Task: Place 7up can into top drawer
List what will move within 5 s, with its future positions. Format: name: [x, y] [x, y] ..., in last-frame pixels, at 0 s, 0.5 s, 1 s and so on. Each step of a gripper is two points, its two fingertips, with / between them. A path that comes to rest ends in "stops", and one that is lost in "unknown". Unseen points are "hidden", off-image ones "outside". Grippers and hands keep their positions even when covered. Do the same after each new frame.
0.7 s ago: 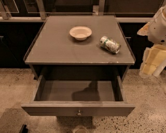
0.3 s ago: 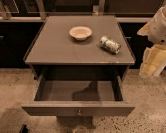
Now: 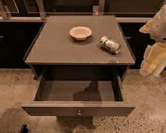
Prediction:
robot gripper: [143, 74]/[140, 31] [145, 57]/[149, 17] [142, 46]/[151, 10] [137, 43]/[148, 11] [129, 47]/[140, 18] [121, 51]/[133, 25] [115, 52]/[127, 29] [112, 53]/[123, 30] [108, 53]/[119, 32] [108, 54]/[118, 35] [108, 54]/[117, 38]

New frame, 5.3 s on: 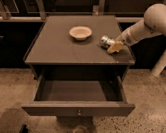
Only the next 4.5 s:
green and silver 7up can: [111, 44] [111, 44] [112, 45] [113, 49] [117, 62] [119, 73] [116, 78] [112, 81] [107, 86] [107, 86]
robot gripper: [109, 52]/[115, 40] [110, 51]/[116, 41] [111, 51]/[117, 41] [112, 58]/[121, 47] [115, 70]/[125, 61] [115, 81]/[126, 74] [113, 85]/[124, 78] [109, 87]/[120, 82] [104, 91]/[113, 86] [104, 91]/[113, 86]

